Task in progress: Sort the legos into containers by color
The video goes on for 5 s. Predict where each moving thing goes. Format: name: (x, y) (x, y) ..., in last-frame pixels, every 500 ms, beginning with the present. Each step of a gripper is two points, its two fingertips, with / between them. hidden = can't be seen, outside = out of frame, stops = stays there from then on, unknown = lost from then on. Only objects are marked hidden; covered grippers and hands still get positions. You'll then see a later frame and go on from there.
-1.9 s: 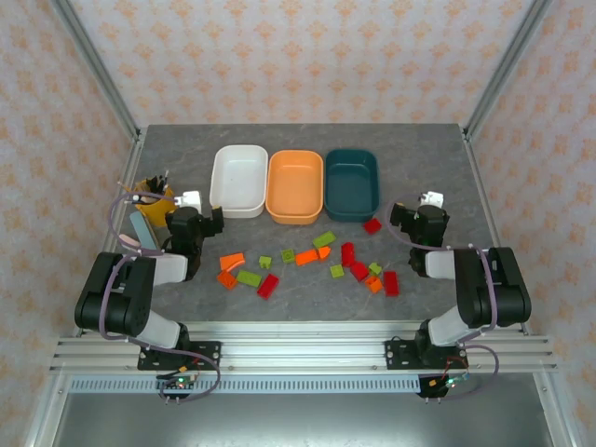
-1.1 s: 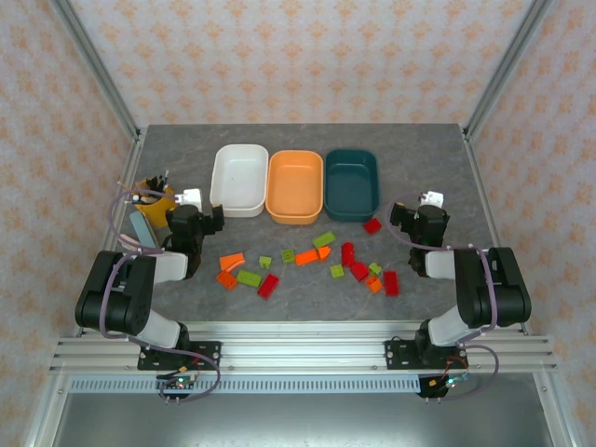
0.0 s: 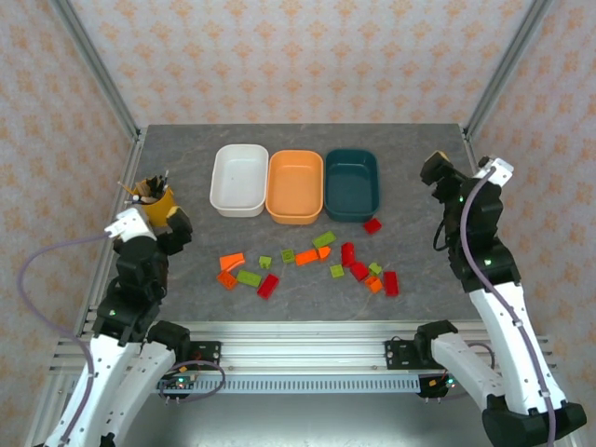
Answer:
small red brick: (372, 225) hidden hidden hidden hidden hidden hidden (352, 195) stops
robot's left gripper: (138, 226)/(174, 210) (201, 230)/(233, 219) (218, 234)/(251, 226) (216, 235)/(249, 226) (219, 235)/(252, 227) (248, 231)/(276, 224) (255, 211)/(284, 199) (230, 228)/(260, 215) (194, 258)/(220, 236) (210, 281)/(230, 253) (221, 270)/(236, 244)
robot's right gripper: (439, 156)/(473, 178) (367, 229)/(391, 237) (360, 225)/(381, 235) (363, 224)/(378, 231) (372, 227)/(382, 232) (380, 230)/(388, 234) (360, 192)/(367, 195) (345, 196)/(362, 200) (341, 184)/(362, 187) (322, 235)/(343, 234) (318, 237)/(338, 236)

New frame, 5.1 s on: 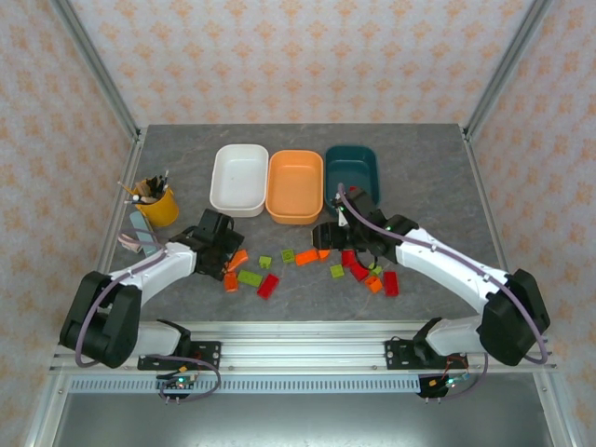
curved orange brick: (237, 260) (239, 257) (241, 251) (242, 252) (238, 238) (234, 200) stops
robot's left gripper: (224, 267)/(237, 243) (228, 265)/(239, 239) (219, 255)/(249, 238) (229, 260)/(256, 247) (231, 250)/(250, 241) (231, 190)/(250, 181) (230, 203)/(250, 195) (228, 183)/(256, 171) (274, 238)/(303, 237) stops
robot's right gripper: (317, 238)/(338, 237) (315, 236)/(336, 235) (315, 236)/(336, 236) (313, 234)/(333, 233) (313, 233)/(334, 232) (298, 187)/(320, 189) (314, 198)/(336, 202) (367, 224)/(387, 233) (373, 261)/(383, 271) (369, 262)/(381, 273) (369, 265)/(378, 273)

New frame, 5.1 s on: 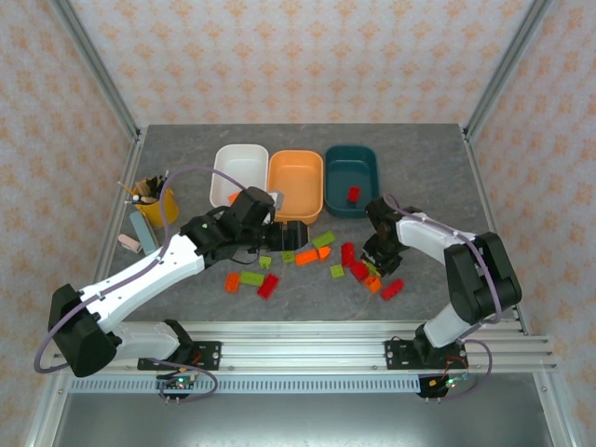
small green brick: (371, 267) (342, 240) (314, 213) (297, 197) stops
short orange brick: (232, 281) (232, 281) (232, 281) (232, 281) (232, 281) (233, 280) (233, 245) (247, 193) (246, 203) stops
long red brick: (347, 254) (347, 254) (347, 254) (347, 254) (347, 254) (347, 254) (347, 254) (347, 254) (347, 254) (347, 248) (348, 219)
robot's left gripper: (277, 236)/(305, 235) (255, 218)/(285, 212) (225, 238)/(254, 226) (209, 285)/(232, 262) (224, 294)/(234, 265) (229, 289)/(235, 271) (218, 237)/(226, 220) (239, 196)/(253, 185) (234, 204)/(254, 192) (238, 207)/(263, 194) (246, 237)/(270, 227)
robot's right gripper: (370, 265)/(377, 271) (323, 204)/(332, 208) (292, 194)/(302, 197) (289, 195)/(308, 196) (302, 243)/(321, 240) (301, 239)/(319, 236) (304, 225)/(322, 223) (316, 199)/(335, 201) (345, 233)/(364, 239) (341, 251)/(352, 253) (349, 200)/(355, 202)

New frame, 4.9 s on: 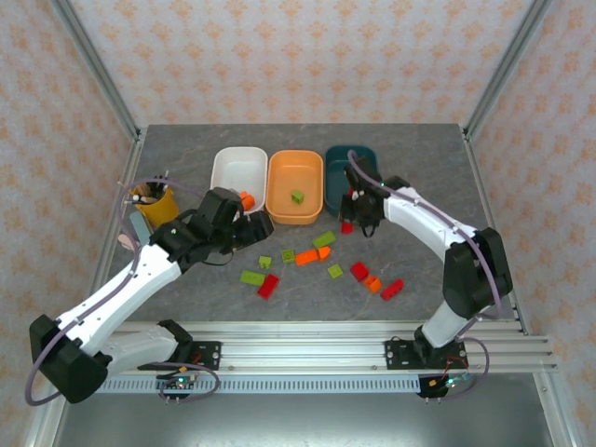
long red brick: (346, 222) (355, 207) (364, 200) (365, 201) hidden hidden hidden hidden (365, 201) (365, 201) hidden
long green brick: (251, 277) (251, 277) (251, 277) (251, 277) (252, 277) (253, 277) (251, 255) (283, 190) (283, 208) stops
robot's left gripper: (243, 236)/(268, 226) (247, 236)/(271, 226) (240, 244)/(263, 232) (229, 279)/(246, 259) (240, 285)/(251, 264) (247, 283)/(253, 270) (242, 257)/(247, 244) (273, 188)/(283, 179) (274, 203)/(290, 194) (276, 183)/(301, 172) (260, 239)/(285, 232)
robot's right gripper: (347, 218)/(353, 219) (358, 190)/(364, 192) (354, 194)/(370, 198) (325, 200)/(343, 200) (328, 234)/(346, 233) (331, 235)/(349, 235) (333, 232)/(350, 232) (340, 209)/(356, 213) (353, 217)/(371, 224) (358, 251)/(381, 256) (351, 273)/(373, 270)

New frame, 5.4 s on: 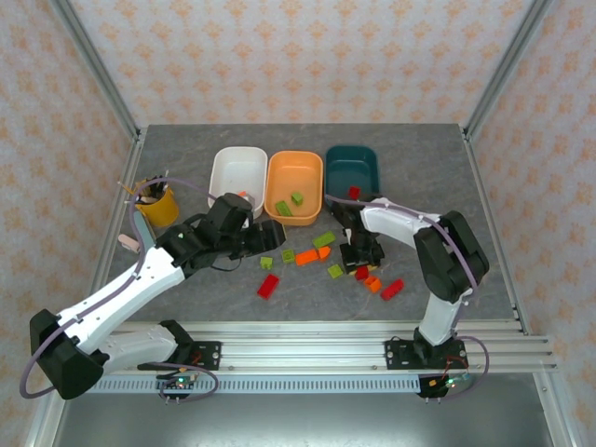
square red brick: (361, 272) (351, 227) (342, 187) (343, 194) stops
small green brick: (266, 263) (266, 263) (266, 263) (266, 263) (266, 263) (270, 261) hidden hidden (282, 191) (277, 196) hidden
long red brick: (392, 289) (392, 289) (392, 289) (392, 289) (392, 289) (392, 289) (392, 289) (392, 289) (392, 289) (392, 290) (388, 253)
robot's left gripper: (257, 242)/(281, 235) (256, 236)/(280, 228) (247, 229)/(272, 220) (243, 240)/(267, 229) (252, 268)/(267, 251) (264, 267)/(272, 255) (267, 228)/(272, 222) (280, 177)/(287, 173) (275, 188)/(290, 181) (286, 168)/(308, 161) (276, 222)/(299, 218)
robot's right gripper: (355, 272)/(368, 269) (356, 226)/(365, 226) (339, 185)/(347, 186) (336, 187)/(351, 190) (322, 219)/(339, 218) (333, 240)/(350, 239) (341, 230)/(358, 231) (359, 221)/(375, 228) (377, 238)/(391, 250) (390, 277)/(402, 292) (396, 275)/(400, 280)

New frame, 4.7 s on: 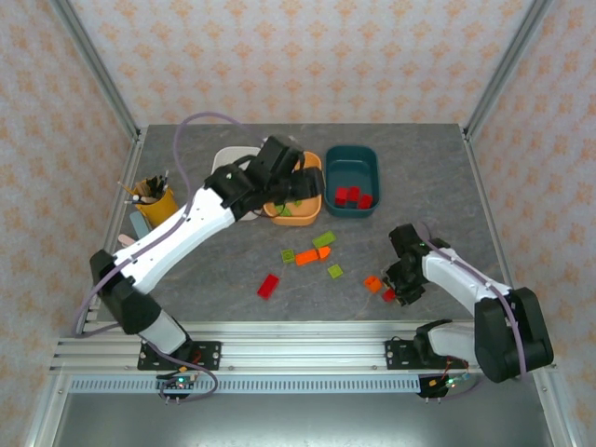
long red brick: (393, 291) (383, 220) (358, 175) (357, 174) (361, 179) stops
small green brick: (288, 255) (288, 255) (288, 255) (288, 255) (288, 255) (288, 255) hidden hidden hidden (304, 190) (305, 191)
robot's left gripper: (294, 185)/(317, 181) (251, 247)/(273, 240) (227, 267)/(246, 255) (223, 273)/(242, 262) (240, 268)/(262, 258) (274, 253)/(294, 246) (280, 255)/(295, 250) (280, 245)/(291, 243) (294, 174)/(303, 170) (291, 186)/(306, 181) (244, 175)/(265, 166)
robot's right gripper: (391, 289)/(399, 298) (388, 220)/(392, 223) (353, 168)/(358, 170) (349, 175)/(361, 179) (344, 175)/(359, 178) (356, 237)/(371, 239) (359, 240)/(375, 242) (360, 239)/(375, 242) (361, 236)/(376, 240) (359, 237)/(375, 241) (309, 249)/(329, 244)

